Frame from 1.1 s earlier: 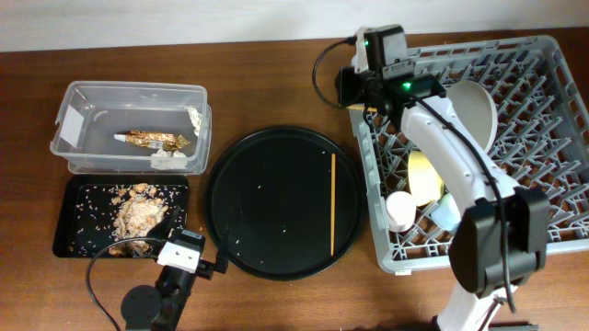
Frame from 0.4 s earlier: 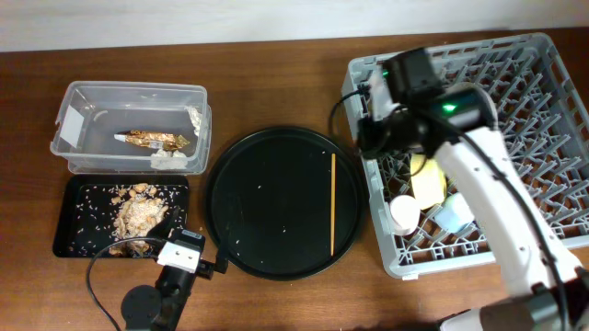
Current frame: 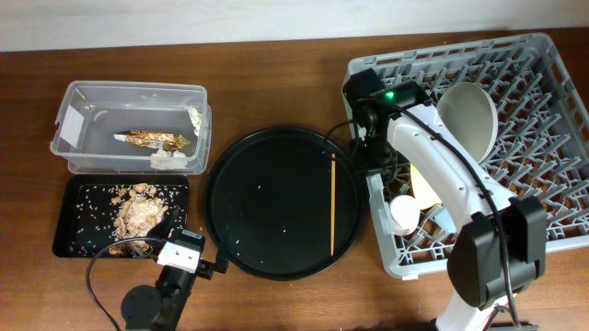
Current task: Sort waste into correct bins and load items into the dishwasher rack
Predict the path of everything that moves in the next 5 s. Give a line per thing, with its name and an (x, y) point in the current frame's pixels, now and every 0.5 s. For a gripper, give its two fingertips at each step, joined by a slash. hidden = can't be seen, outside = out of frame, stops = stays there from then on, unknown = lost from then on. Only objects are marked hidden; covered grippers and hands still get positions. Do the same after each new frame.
wooden chopstick: (332, 204) (332, 204) (332, 204) (332, 204) (332, 204) (332, 204) (332, 204) (332, 204) (332, 204) (332, 204) (344, 193)
yellow bowl: (428, 180) (428, 181) (434, 183) (438, 185) (439, 186) (441, 187) stops
pale pink cup: (404, 214) (405, 215) (411, 218) (416, 220) (418, 221) (421, 223) (424, 225) stops
light blue cup: (455, 212) (455, 212) (461, 213) (467, 214) (468, 215) (471, 215) (474, 216) stops
robot's right gripper: (372, 171)/(381, 169) (361, 140)/(361, 140) (384, 148)/(384, 148) (375, 164)/(389, 163) (385, 170)/(385, 170) (407, 164)/(408, 164) (399, 180)/(400, 180) (402, 149)/(402, 149) (417, 176)/(440, 173) (326, 189)/(348, 182) (331, 215)/(337, 215)

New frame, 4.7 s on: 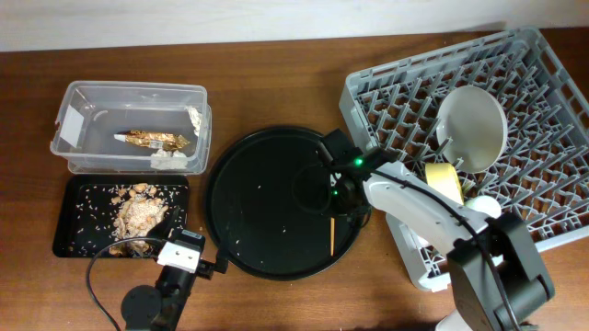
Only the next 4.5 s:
wooden chopstick: (332, 204) (355, 184) (377, 164) (388, 158) stops
robot's right gripper: (322, 211)/(340, 209) (341, 217)/(342, 217) (395, 139)/(396, 139) (361, 172)/(386, 161) (395, 223)/(452, 187) (407, 222)/(457, 204) (380, 216)/(422, 195) stops

